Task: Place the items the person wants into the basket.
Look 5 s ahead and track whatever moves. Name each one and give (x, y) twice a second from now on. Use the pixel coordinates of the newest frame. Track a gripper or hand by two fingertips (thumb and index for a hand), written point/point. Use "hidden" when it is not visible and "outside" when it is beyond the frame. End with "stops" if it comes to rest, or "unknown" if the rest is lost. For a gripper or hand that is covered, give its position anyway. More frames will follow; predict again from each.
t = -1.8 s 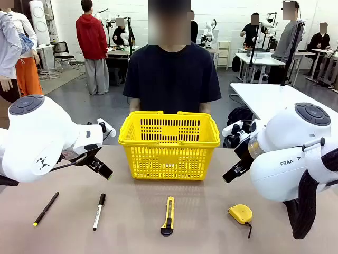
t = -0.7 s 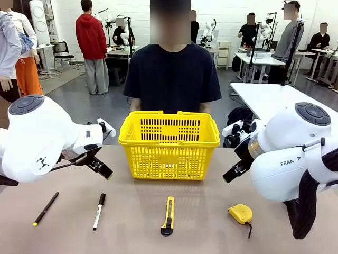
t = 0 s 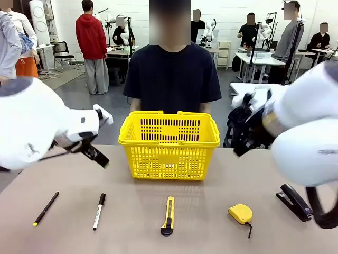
hand on the left: outside outside outside outside outside outside outside (136, 76)/(143, 71) (162, 131)/(160, 145) (167, 139)/(165, 157) (167, 139)/(165, 157)
robot's left gripper: (106, 164)/(89, 151) (74, 112)/(52, 93) (63, 87)/(39, 65) (62, 85)/(40, 68) outside outside outside outside outside outside outside
robot's right gripper: (257, 138)/(236, 152) (306, 85)/(275, 105) (306, 79)/(274, 98) (303, 81)/(276, 97) outside outside outside stops

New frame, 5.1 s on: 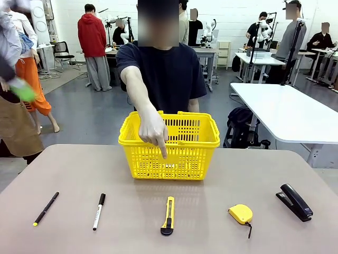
hand on the left: (167, 140)/(165, 158) (167, 139)/(166, 157) (167, 139)/(166, 157) outside outside (148, 107)/(158, 112) outside outside outside outside outside
robot's left gripper: (19, 95)/(12, 89) (143, 154)/(123, 143) (170, 178)/(142, 167) (171, 182)/(143, 172) (172, 188)/(143, 178) (178, 217)/(149, 208) (180, 217)/(153, 212) (186, 217)/(159, 212) (185, 215)/(158, 211) (173, 215)/(170, 215) (178, 216)/(170, 215)

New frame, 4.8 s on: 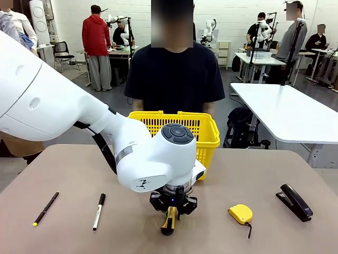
yellow utility knife: (170, 216) (169, 212) (167, 208) (160, 173) (153, 137) (150, 108) (155, 111) (156, 114) (155, 118) (156, 128) (157, 147)
robot's left gripper: (179, 217)/(167, 215) (177, 216)/(170, 215) (177, 209)/(169, 206) (130, 147)/(121, 143) (141, 130)/(135, 126) (155, 109)/(150, 106) (160, 114)/(156, 110) (160, 117)/(156, 113) (159, 119)/(155, 116) (159, 132)/(156, 129) (161, 140)/(157, 136)

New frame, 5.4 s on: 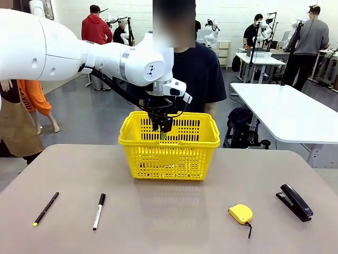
hand on the right: outside outside outside outside outside outside outside outside outside (241, 128)/(248, 136) (233, 161)/(239, 177)
robot's left gripper: (164, 138)/(155, 128) (165, 138)/(154, 126) (147, 118)/(134, 107) (93, 142)/(78, 128) (90, 146)/(75, 132) (74, 138)/(63, 123) outside outside outside outside outside

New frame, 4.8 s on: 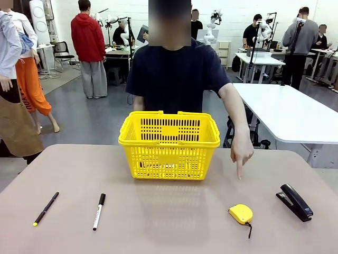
hand on the right: (234, 161)/(240, 179) (231, 159)/(238, 175) (229, 159)/(238, 174) (230, 159)/(238, 173) (231, 158)/(238, 172) (232, 159)/(238, 173) (232, 159)/(239, 174) (232, 159)/(238, 174) (230, 152)/(236, 163) (226, 140)/(232, 144) outside
robot's right gripper: outside outside outside (322, 128)/(294, 131) (293, 167)/(269, 173) (288, 164)/(268, 171) (289, 167)/(268, 174) (265, 192)/(246, 200) (251, 199)/(233, 209) (249, 207)/(232, 217) (243, 216)/(239, 220)

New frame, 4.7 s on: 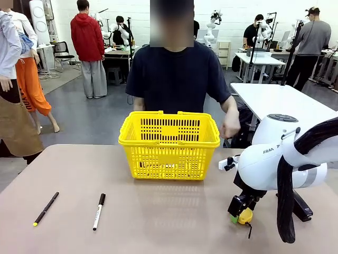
yellow tape measure: (241, 214) (242, 214) (246, 209) (260, 180) (243, 140) (194, 111) (183, 125) (181, 144) (181, 164) (181, 168) (181, 168)
robot's right gripper: (249, 210)/(232, 220) (247, 212)/(235, 221) (248, 212)/(237, 220) (274, 179)/(258, 187) (253, 139)/(236, 147) (203, 110)/(190, 115) (189, 123)/(179, 128) (186, 132)/(174, 139) (186, 130)/(173, 138) (191, 126)/(176, 133) (271, 128)/(246, 134)

